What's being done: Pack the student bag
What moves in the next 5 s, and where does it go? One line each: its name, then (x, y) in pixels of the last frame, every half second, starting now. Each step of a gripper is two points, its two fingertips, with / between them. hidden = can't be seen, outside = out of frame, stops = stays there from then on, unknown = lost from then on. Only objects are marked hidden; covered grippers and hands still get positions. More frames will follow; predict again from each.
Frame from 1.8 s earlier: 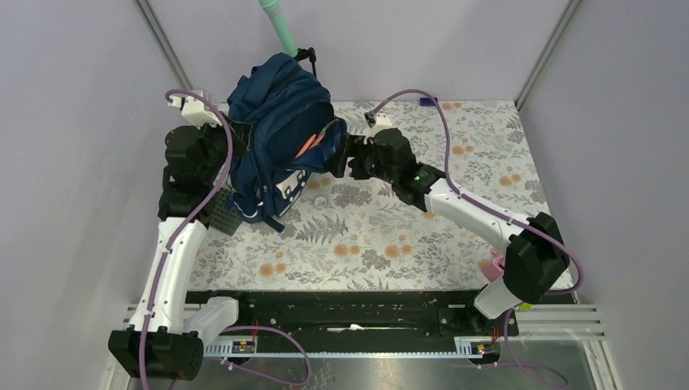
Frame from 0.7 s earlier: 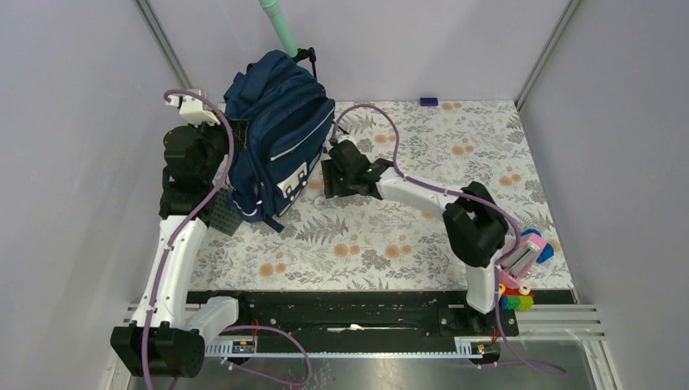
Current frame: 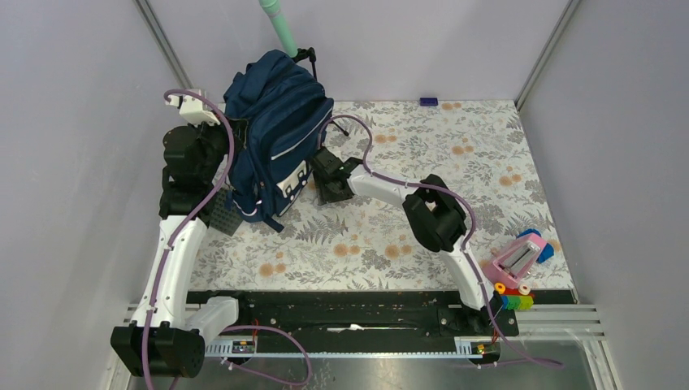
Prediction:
navy blue backpack: (274, 136) (275, 136) (276, 136) (276, 136) (279, 136) (284, 138) (290, 138) stops
clear tape roll: (321, 201) (325, 207) (340, 223) (344, 223) (349, 220) (356, 216) (357, 215) (357, 215) (358, 215) (359, 214) hidden
robot's left gripper: (242, 120)/(244, 120) (242, 120)/(244, 120) (243, 121)/(245, 120) (243, 120)/(245, 120) (243, 120)/(246, 120) (255, 123)/(257, 123) (265, 126)/(267, 126) stops
robot's right gripper: (325, 202)/(339, 199) (329, 205)/(338, 204) (351, 225)/(360, 223) (347, 224)/(358, 222) (350, 224)/(352, 224) (366, 207)/(366, 207) (348, 113)/(349, 113) (367, 202)/(383, 198) (361, 216)/(376, 212) (360, 214)/(373, 211) (367, 215)/(369, 215)

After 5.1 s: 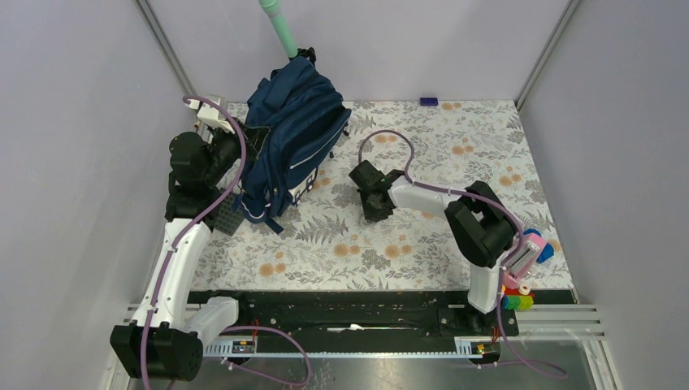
navy blue backpack: (290, 138) (293, 140) (299, 142) stops
clear tape roll: hidden hidden (347, 118) (331, 132) (327, 152) stops
robot's left gripper: (265, 126)/(267, 126) (269, 127)/(271, 128) (280, 132)/(282, 132) stops
robot's right gripper: (372, 220)/(374, 220) (379, 198)/(381, 198) (349, 105)/(352, 105) (332, 132)/(335, 131) (333, 150)/(339, 149) (333, 139)/(358, 138) (368, 123)/(380, 140) (371, 125)/(369, 147) (363, 125)/(359, 145) (359, 126)/(357, 133) (362, 123)/(362, 123)

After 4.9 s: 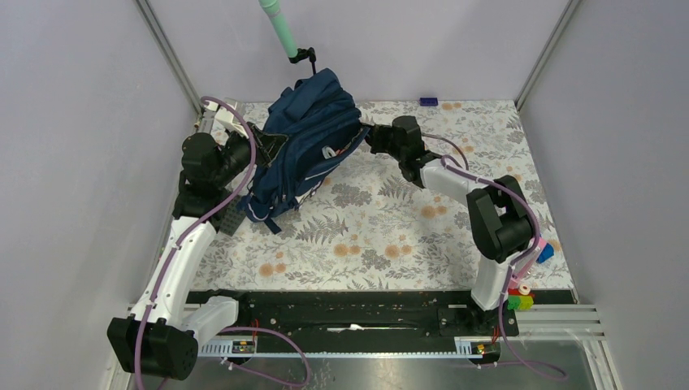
robot's right gripper: (361, 125)/(361, 125) (363, 110)/(363, 110) (359, 107)/(359, 107) (355, 105)/(355, 105) (344, 105)/(344, 105) (306, 121)/(306, 121) (276, 139)/(276, 139) (271, 156)/(271, 156) (271, 173)/(271, 173) (272, 178)/(272, 178) (273, 187)/(274, 186)

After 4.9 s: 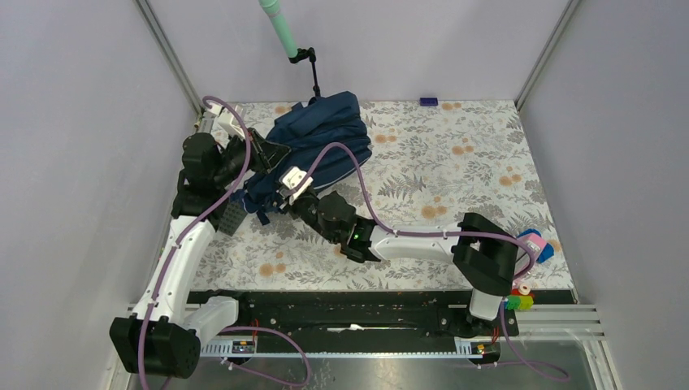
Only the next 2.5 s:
navy blue backpack: (308, 151) (308, 151) (318, 176) (324, 204) stops
robot's left gripper: (286, 145)/(288, 145) (288, 139)/(290, 140) (286, 156)/(307, 170) (259, 183)/(286, 188) (195, 180)/(231, 172) (194, 186)/(230, 177)
robot's right gripper: (274, 186)/(274, 186) (274, 233)/(293, 207) (368, 183)/(397, 170) (431, 179)/(461, 183) (475, 177)/(511, 183) (475, 177)/(512, 182)

